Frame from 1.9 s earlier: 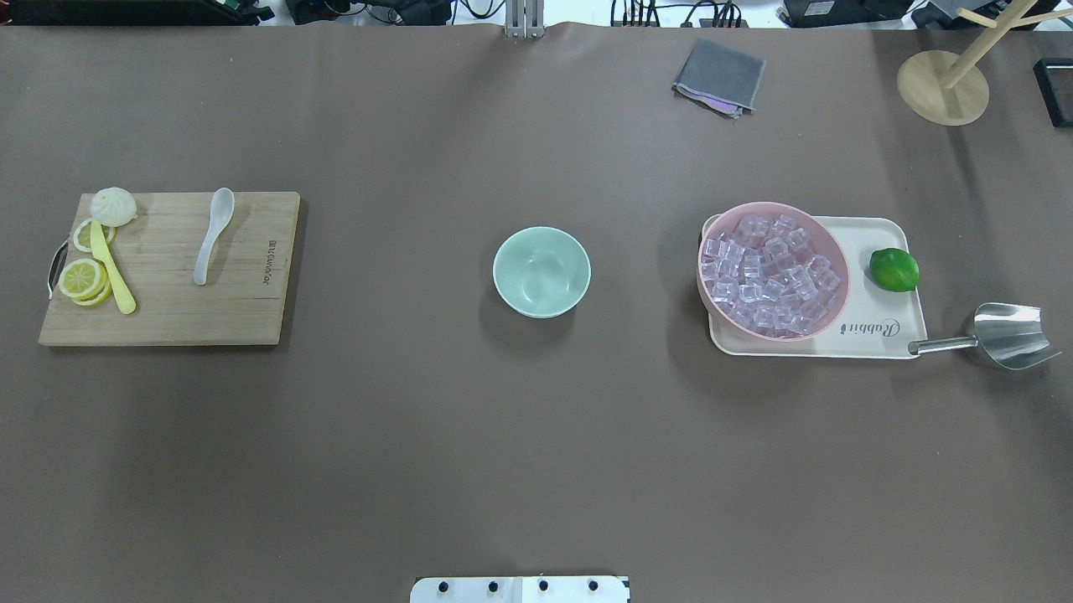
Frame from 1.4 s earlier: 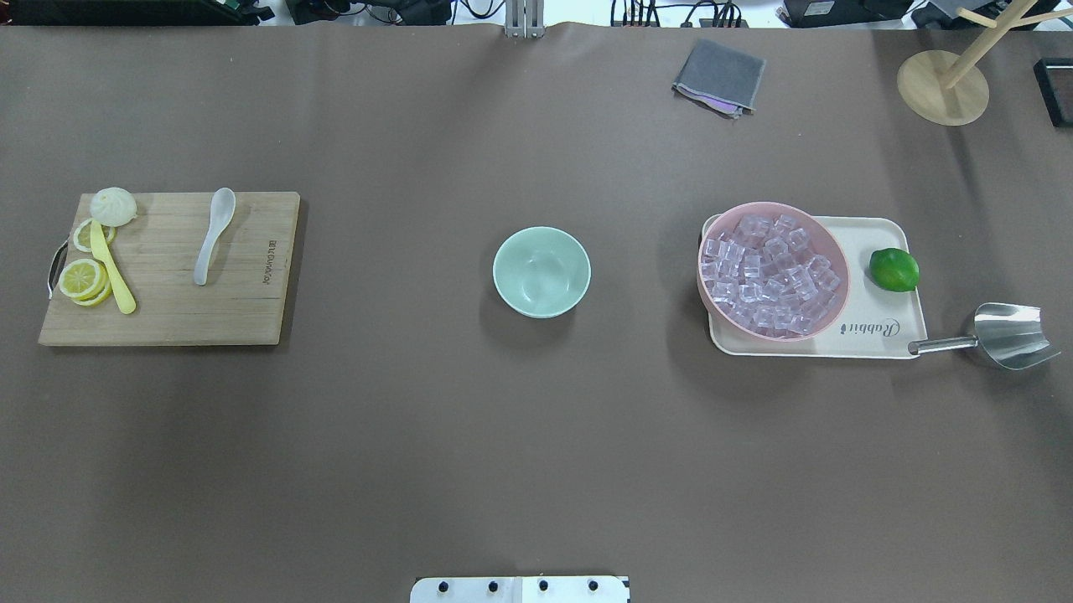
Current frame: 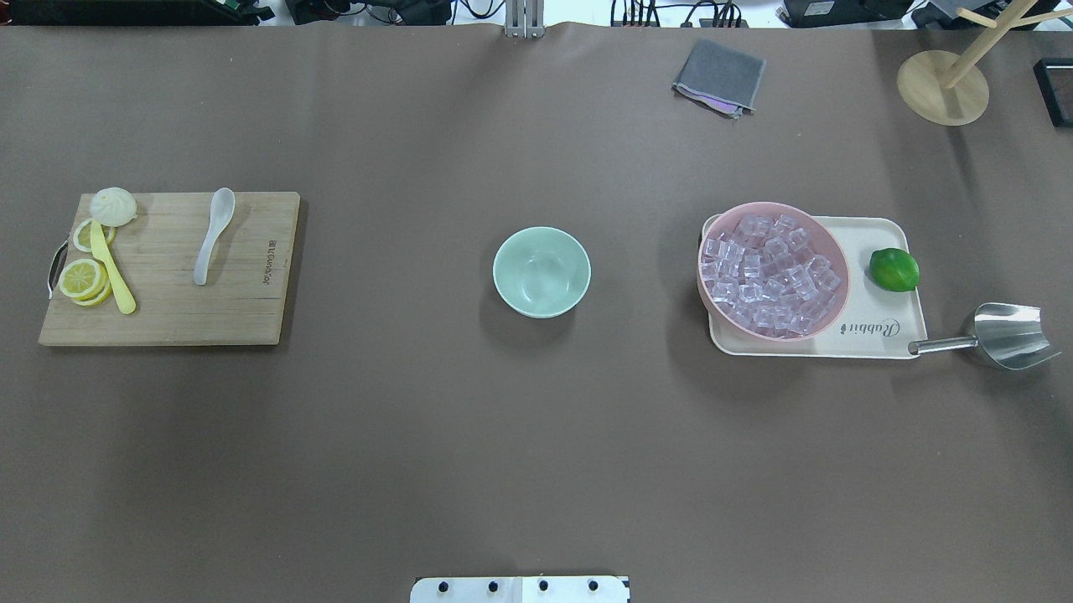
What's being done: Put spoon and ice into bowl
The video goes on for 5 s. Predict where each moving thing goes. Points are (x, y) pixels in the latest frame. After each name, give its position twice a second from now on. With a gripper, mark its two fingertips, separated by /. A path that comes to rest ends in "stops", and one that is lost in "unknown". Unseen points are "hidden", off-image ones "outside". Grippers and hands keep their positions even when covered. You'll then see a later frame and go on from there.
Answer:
white ceramic spoon: (215, 233) (215, 233) (215, 233) (215, 233) (215, 233) (215, 233) (215, 233) (215, 233) (216, 233) (218, 233) (230, 202)
robot's left gripper: outside outside outside outside (29, 144)/(96, 151) (138, 198)/(201, 202) (180, 231)/(235, 237) (189, 244)/(230, 248) (196, 248)/(226, 252) (211, 250)/(222, 251) (217, 223)/(228, 224)
robot's right gripper: outside outside outside outside outside outside (1060, 174)/outside (1038, 175)/outside (1025, 176)/outside (1020, 174)/outside (942, 181)/(998, 160)

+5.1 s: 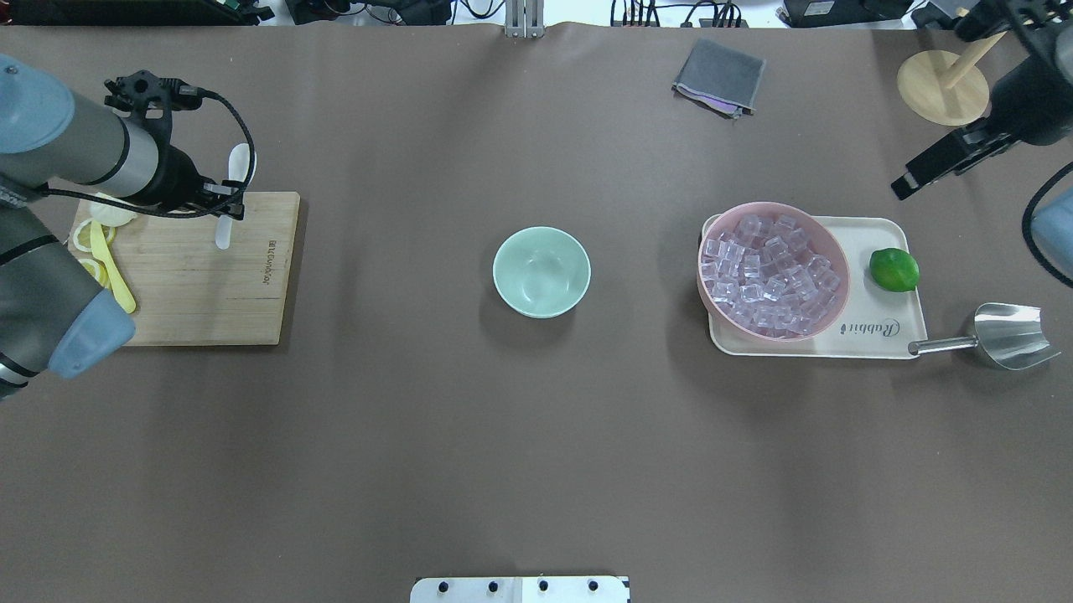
white ceramic spoon: (233, 193) (254, 176) (257, 173) (257, 172) (256, 171) (255, 172) (255, 173) (259, 173) (274, 166) (297, 153) (377, 190)
clear ice cube: (751, 291) (751, 291) (751, 291) (751, 291) (751, 291) (751, 291) (750, 289) (751, 288) (756, 283) (762, 273) (760, 237)
robot's left gripper: (229, 212)/(240, 213) (251, 195)/(262, 196) (252, 194)/(264, 194) (252, 192)/(264, 193) (251, 191)/(263, 192) (249, 192)/(261, 192) (249, 192)/(260, 193) (250, 193)/(262, 193) (266, 185)/(278, 185) (289, 173)/(301, 173) (371, 208)/(383, 206)
robot's right gripper: (900, 193)/(953, 170) (805, 228)/(842, 190) (789, 247)/(812, 204) (774, 281)/(788, 236) (759, 296)/(770, 260) (752, 299)/(763, 267) (747, 296)/(756, 272) (747, 295)/(754, 275) (752, 293)/(756, 281) (756, 279)/(760, 268) (756, 236)/(762, 227)

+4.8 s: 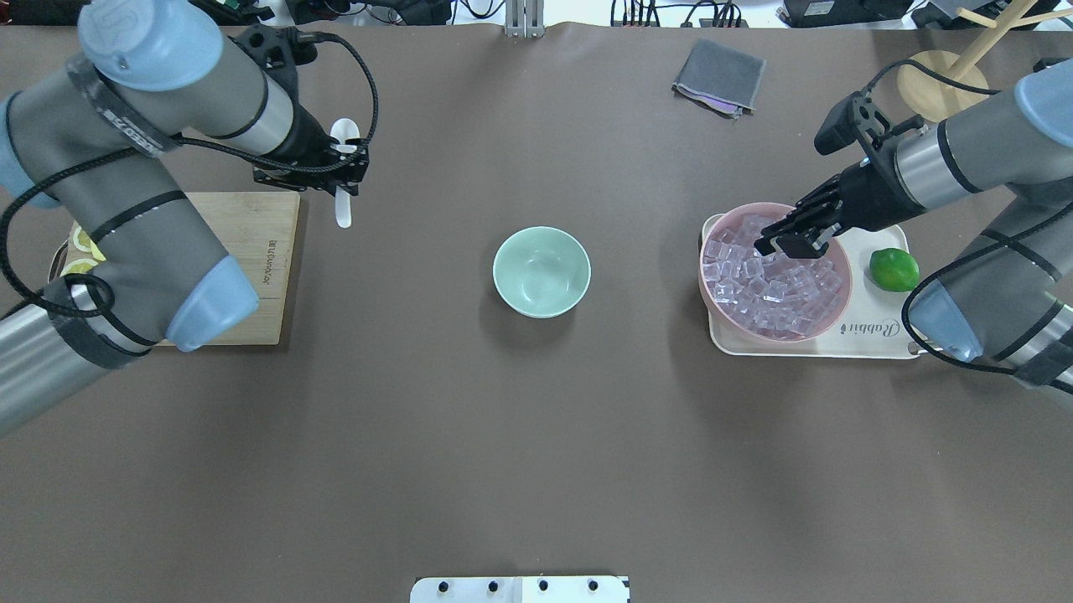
white ceramic spoon: (344, 169) (447, 230) (526, 263) (546, 293) stops
clear ice cube: (763, 250) (749, 210) (715, 174) (666, 177) (596, 223) (526, 270) stops
robot's left gripper: (339, 189)/(350, 187) (457, 258)/(468, 255) (524, 271)/(537, 269) (493, 267)/(544, 258) (355, 190)/(421, 186) (296, 141)/(363, 139) (254, 108)/(323, 104) (105, 48)/(178, 42) outside outside outside
robot's right gripper: (758, 249)/(763, 239) (742, 202)/(751, 194) (705, 168)/(716, 163) (658, 170)/(671, 166) (568, 197)/(582, 192) (530, 235)/(547, 230) (513, 241)/(572, 225) (637, 171)/(701, 166) (846, 157)/(912, 154) (1071, 180)/outside outside

